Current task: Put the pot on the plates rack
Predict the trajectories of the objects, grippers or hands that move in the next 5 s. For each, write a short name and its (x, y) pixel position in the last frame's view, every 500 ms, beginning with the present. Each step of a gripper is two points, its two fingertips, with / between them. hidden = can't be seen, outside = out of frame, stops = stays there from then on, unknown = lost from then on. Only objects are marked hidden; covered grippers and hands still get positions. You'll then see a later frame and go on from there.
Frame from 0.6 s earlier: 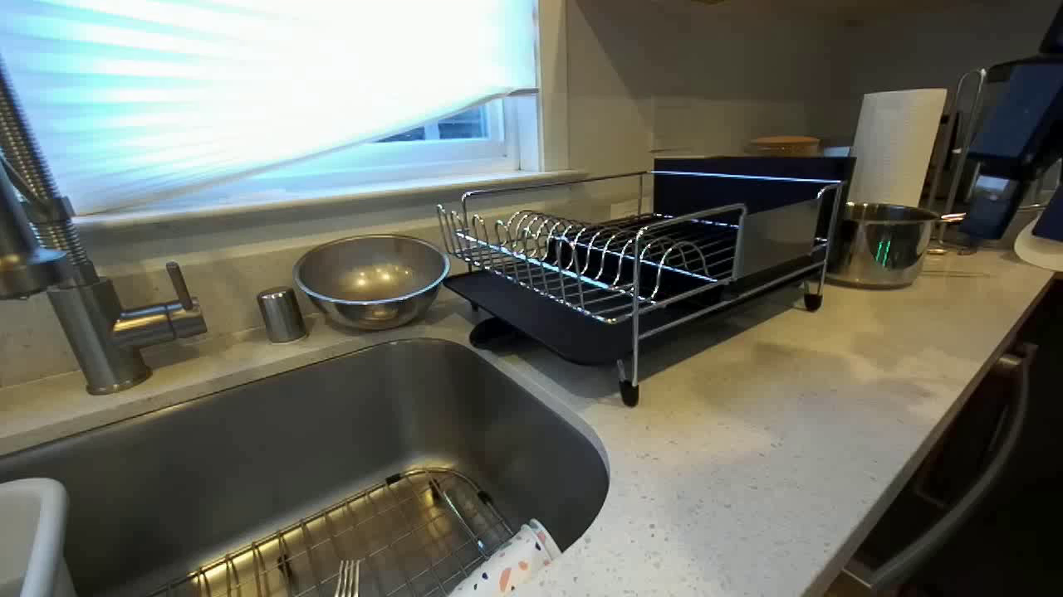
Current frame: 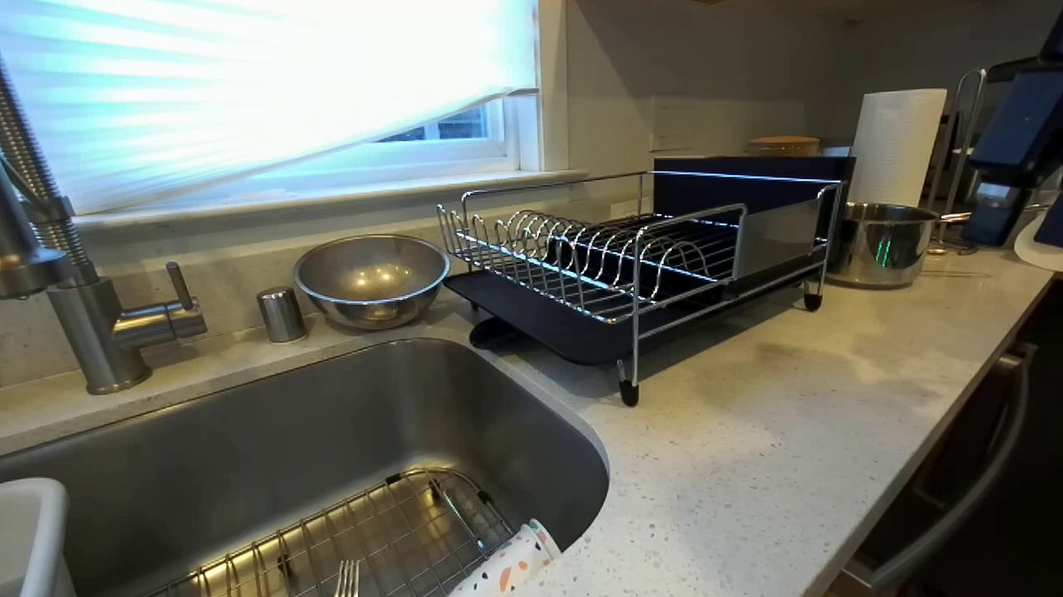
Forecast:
gripper: (1042, 257)/(976, 259) (1040, 165)/(969, 166) outside/(983, 104) (1061, 116)/(973, 109) (1060, 114)/(966, 106) (1051, 117)/(946, 107) (1032, 141)/(933, 127) (1021, 176)/(938, 158) (988, 220)/(921, 197) (951, 242)/(896, 216) (919, 251)/(892, 237)

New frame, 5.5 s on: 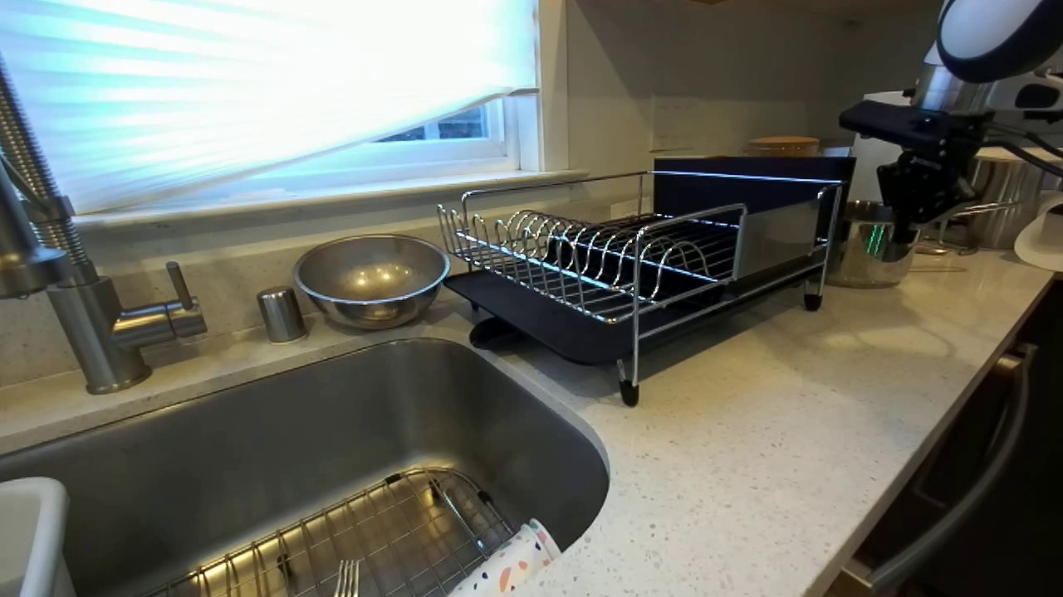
stainless steel pot with long handle: (874, 242) (888, 227) (923, 163) (913, 70) (807, 43) (730, 76) (713, 115) (701, 156) (693, 187) (691, 197) (689, 201)
gripper: (902, 242)/(898, 240) (920, 228)/(916, 226) (997, 152)/(991, 151) (1006, 43)/(999, 42) (895, 19)/(888, 17) (798, 67)/(792, 66) (793, 93)/(787, 91) (760, 155)/(756, 153) (741, 184)/(737, 182) (736, 183)/(725, 176) (739, 149)/(696, 128)

